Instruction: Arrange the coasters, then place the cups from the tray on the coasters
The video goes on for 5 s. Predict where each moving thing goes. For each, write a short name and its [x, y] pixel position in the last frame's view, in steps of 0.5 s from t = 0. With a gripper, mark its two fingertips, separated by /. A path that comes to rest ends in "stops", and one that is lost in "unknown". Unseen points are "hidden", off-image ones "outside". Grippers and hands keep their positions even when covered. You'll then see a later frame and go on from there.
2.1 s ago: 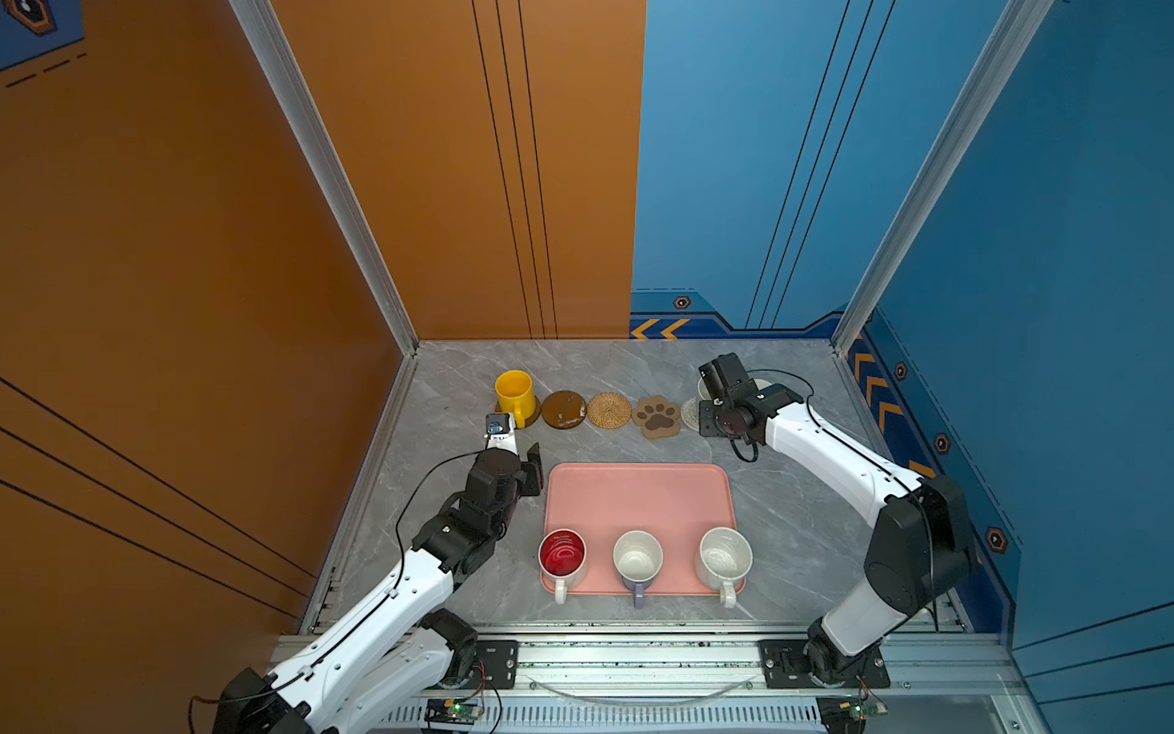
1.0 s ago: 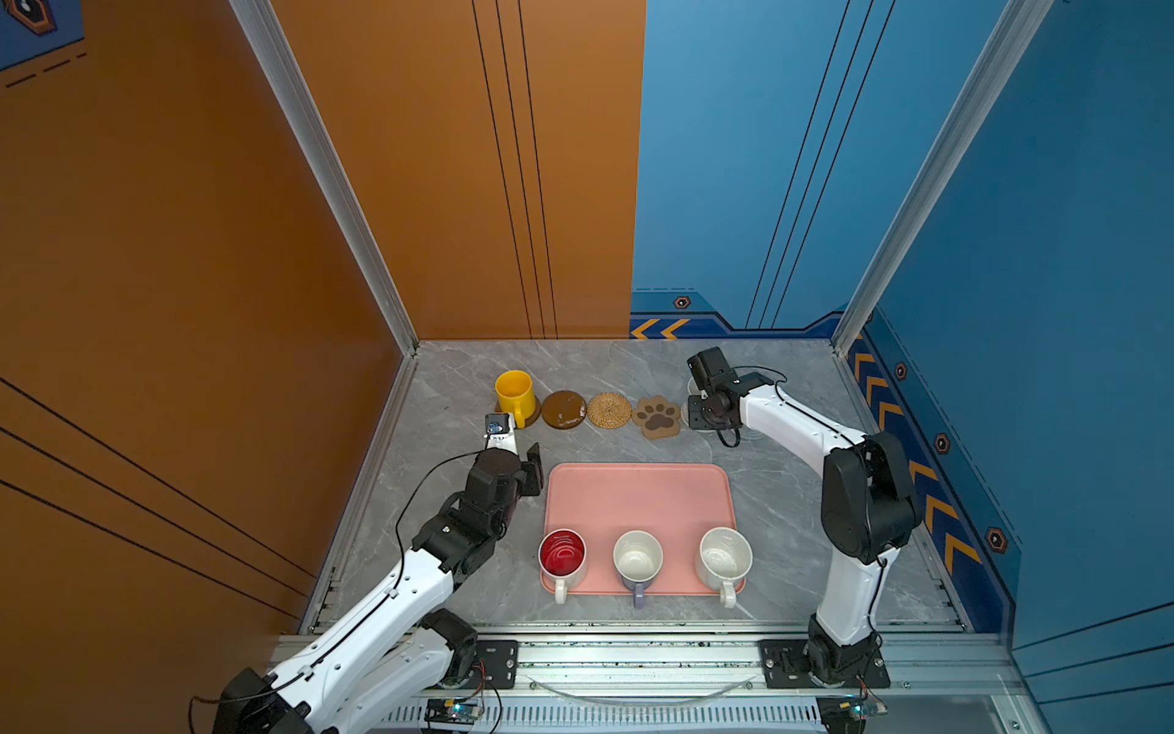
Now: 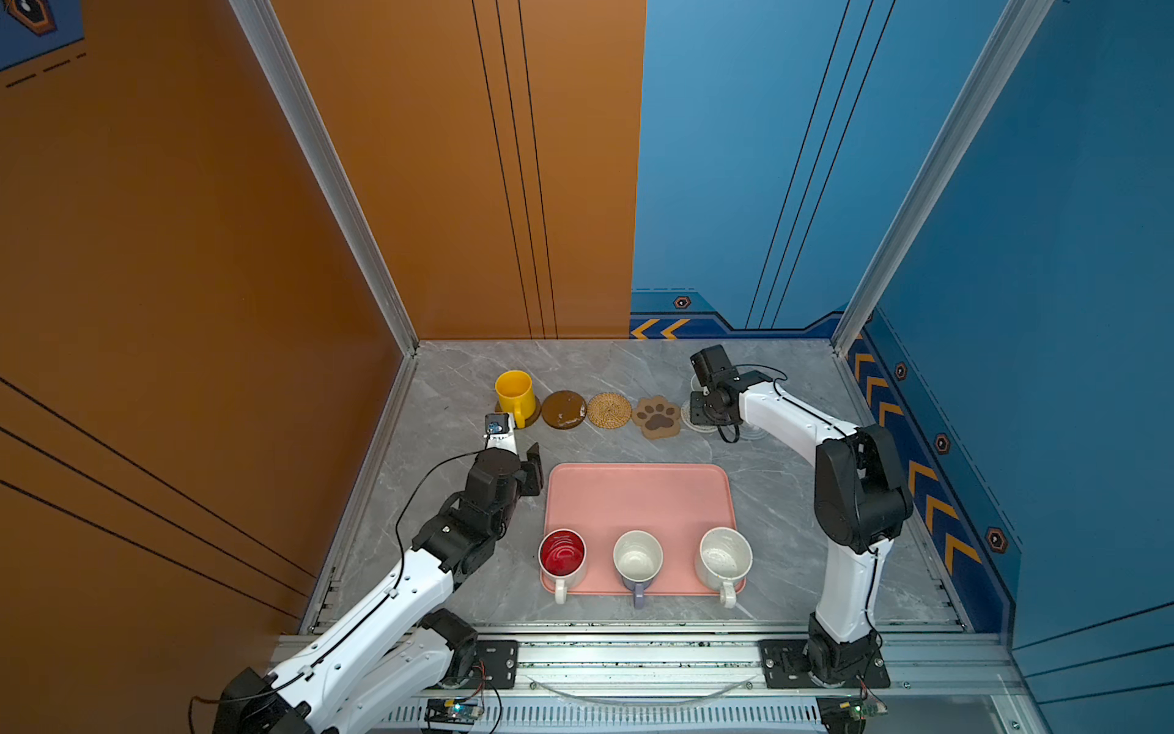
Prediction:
robot's right gripper: [708, 413]/[711, 413] [707, 412]/[710, 413] [707, 415]/[710, 415] [707, 415]/[712, 415] [701, 414]/[716, 415] [704, 412]/[731, 414] [710, 420]/[742, 422] [702, 477]/[737, 477] [701, 531]/[734, 527] [710, 563]/[743, 560] [719, 591]/[751, 588]

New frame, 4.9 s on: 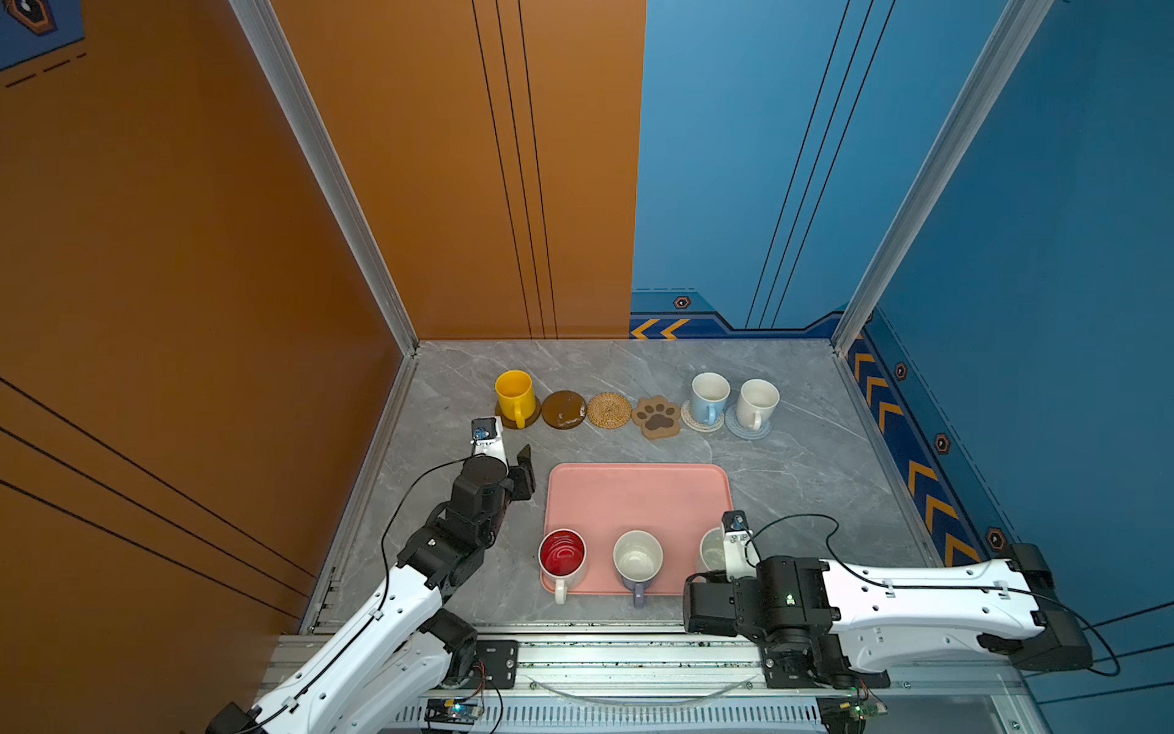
large white mug: [725, 560] [725, 560] [725, 560] [725, 560] [725, 560] [724, 558] [723, 551] [723, 540] [718, 521] [714, 508] hidden
robot's right gripper: [715, 586]/[747, 582] [720, 597]/[749, 596] [718, 591]/[740, 592] [718, 592]/[735, 593] [721, 594]/[733, 595] [723, 594]/[729, 594] [721, 588]/[727, 588] [722, 576]/[728, 576] [717, 551]/[724, 551] [715, 533]/[721, 533] [699, 511]/[705, 510]

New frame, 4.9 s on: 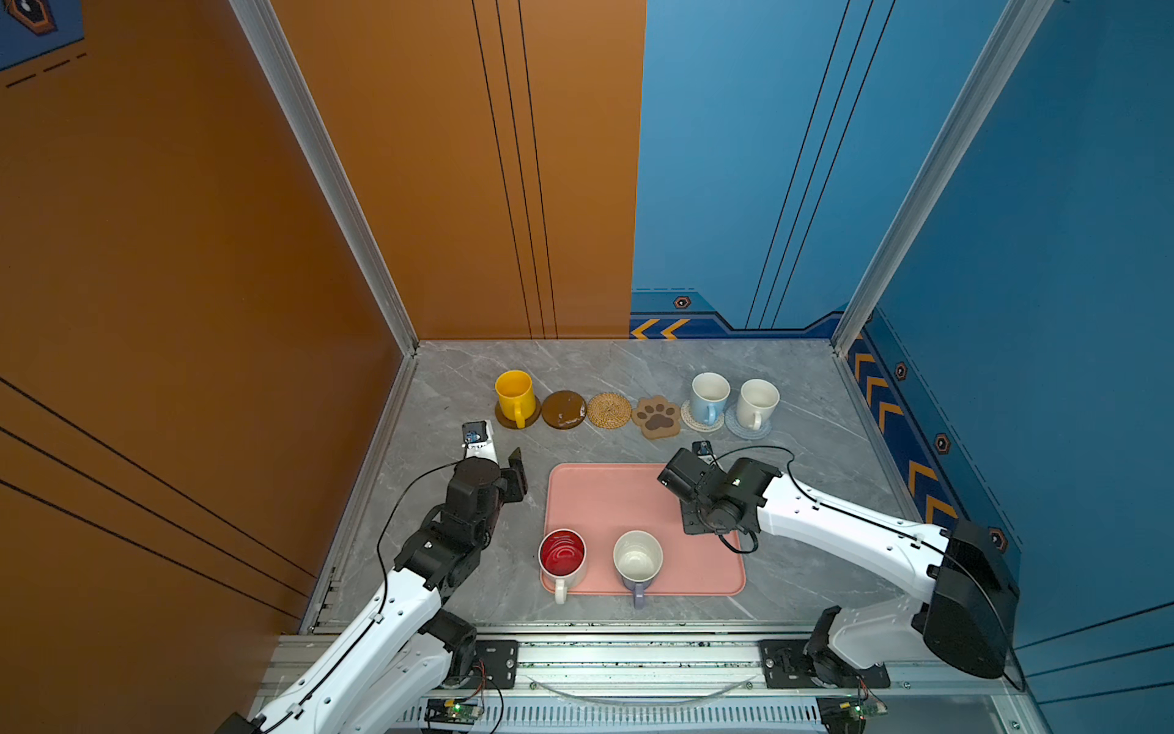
large white mug: hidden hidden [668, 428] [662, 411] [659, 400] stops
robot's right gripper: [702, 514]/[707, 513] [685, 488]/[690, 487] [674, 456]/[679, 456] [665, 432]/[670, 432] [663, 421]/[668, 421] [658, 424]/[663, 424] [661, 421]/[665, 421] [661, 423]/[666, 423] [662, 422]/[666, 422] [658, 421]/[670, 420] [657, 418]/[680, 418]

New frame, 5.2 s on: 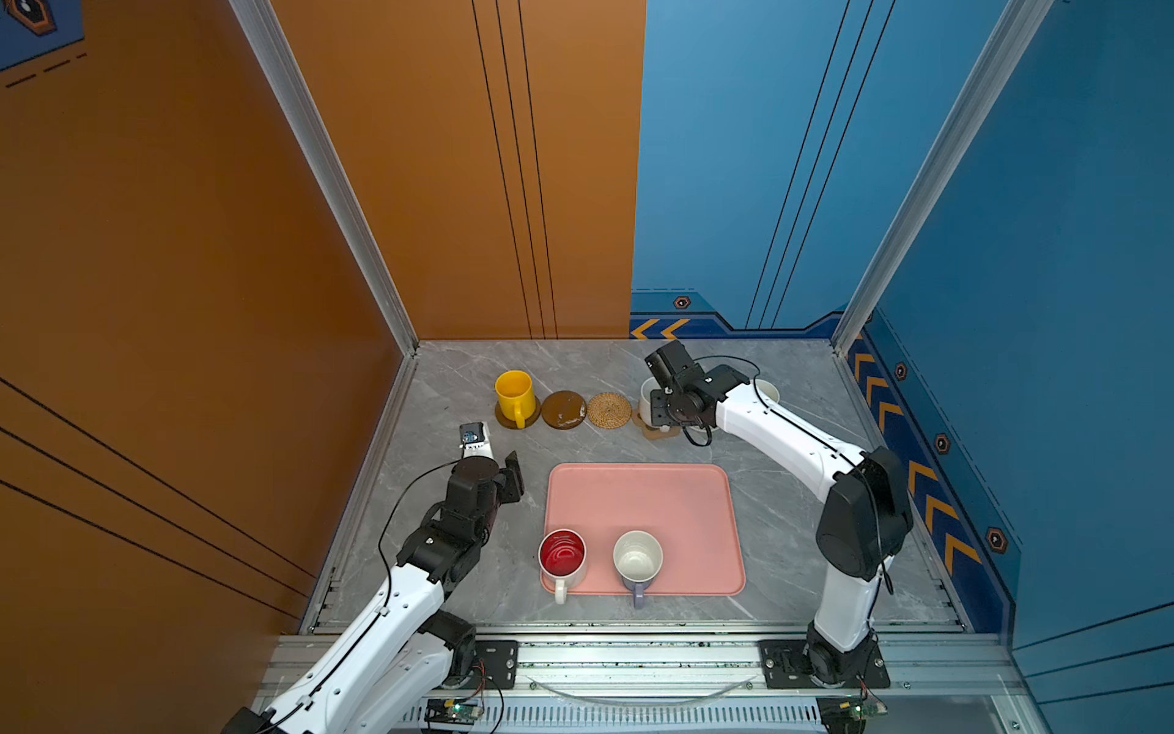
robot's left gripper: [482, 459]/[514, 455] [486, 459]/[518, 455] [492, 466]/[525, 463] [515, 499]/[547, 502] [532, 536]/[564, 543] [540, 554]/[572, 562] [543, 577]/[576, 584] stops
robot's right gripper: [658, 411]/[683, 410] [670, 426]/[695, 428] [678, 422]/[703, 426] [675, 422]/[699, 426] stops

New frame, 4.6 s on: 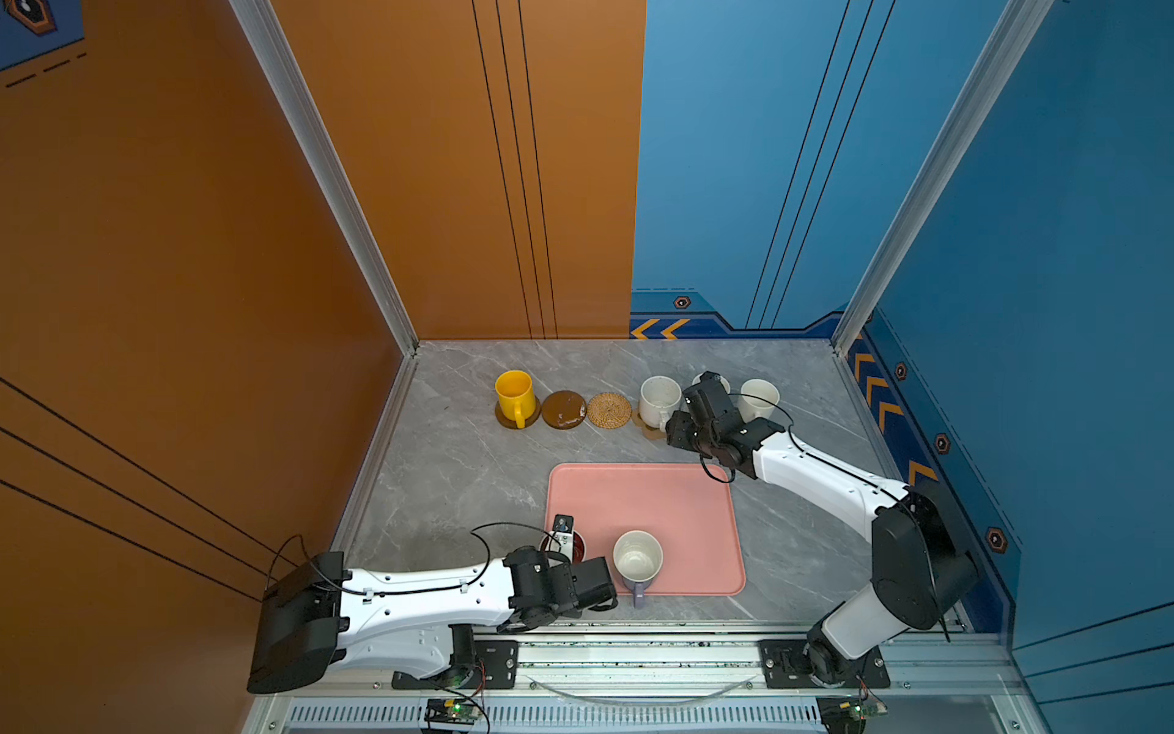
white mug with red interior: [561, 560] [563, 557] [564, 554] [565, 550] [562, 538] [560, 516] hidden hidden hidden hidden hidden
robot's left gripper: [546, 582]/[572, 586] [550, 583]/[569, 585] [555, 583]/[563, 584] [555, 582]/[563, 583] [553, 571]/[560, 571] [550, 542]/[557, 542] [559, 497]/[566, 498] [566, 460]/[573, 460] [571, 431]/[578, 431] [575, 413]/[581, 413] [562, 416]/[568, 416]
robot's right gripper: [670, 426]/[693, 431] [669, 426]/[692, 431] [668, 429]/[691, 434] [669, 429]/[691, 434] [667, 429]/[690, 434] [669, 421]/[692, 427] [680, 418]/[704, 424] [686, 418]/[710, 424] [693, 420]/[717, 427] [703, 424]/[726, 432] [705, 424]/[728, 433]

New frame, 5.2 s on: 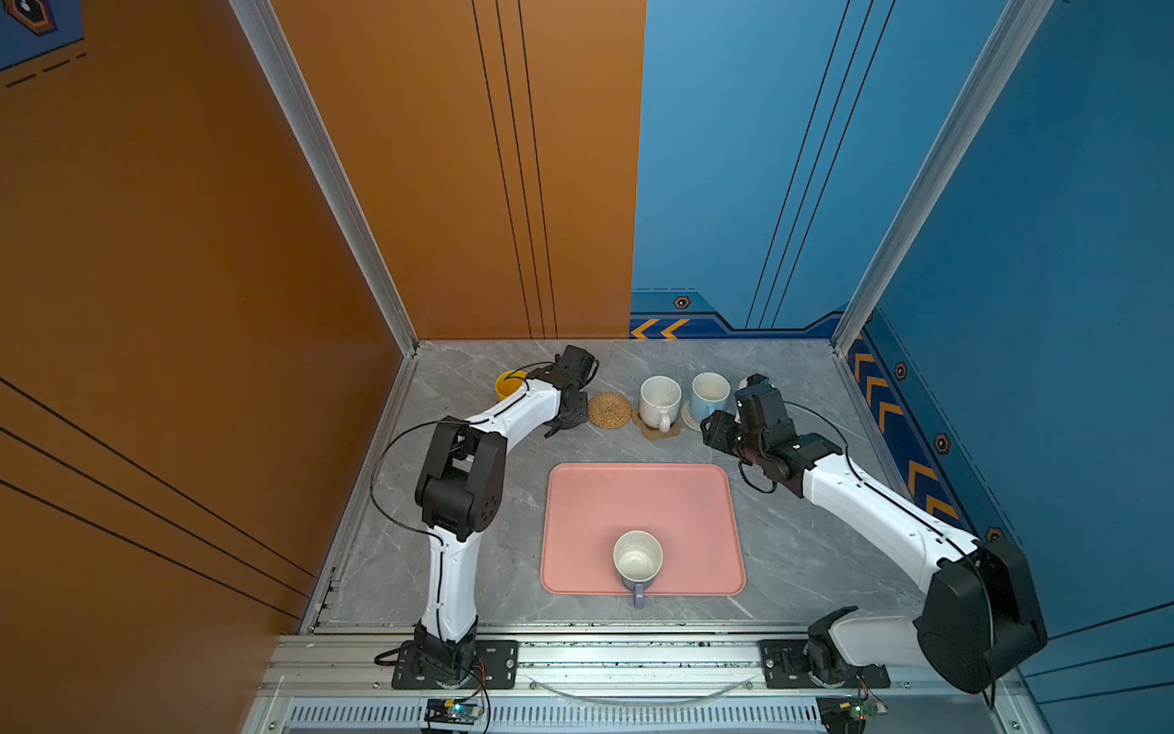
robot's left gripper: [561, 414]/[567, 413] [560, 416]/[566, 416] [560, 417]/[566, 416] [561, 419]/[567, 418] [560, 419]/[568, 418] [552, 422]/[573, 421] [553, 413]/[580, 412] [571, 423]/[602, 427] [563, 425]/[598, 431] [543, 440]/[580, 444] [526, 448]/[567, 450]
robot's right gripper: [705, 424]/[728, 433] [705, 424]/[728, 432] [705, 424]/[728, 432] [705, 424]/[728, 433] [705, 424]/[728, 433] [705, 425]/[728, 433] [706, 427]/[729, 436] [710, 428]/[733, 437] [710, 435]/[736, 443] [692, 477]/[721, 475] [662, 540]/[693, 530]

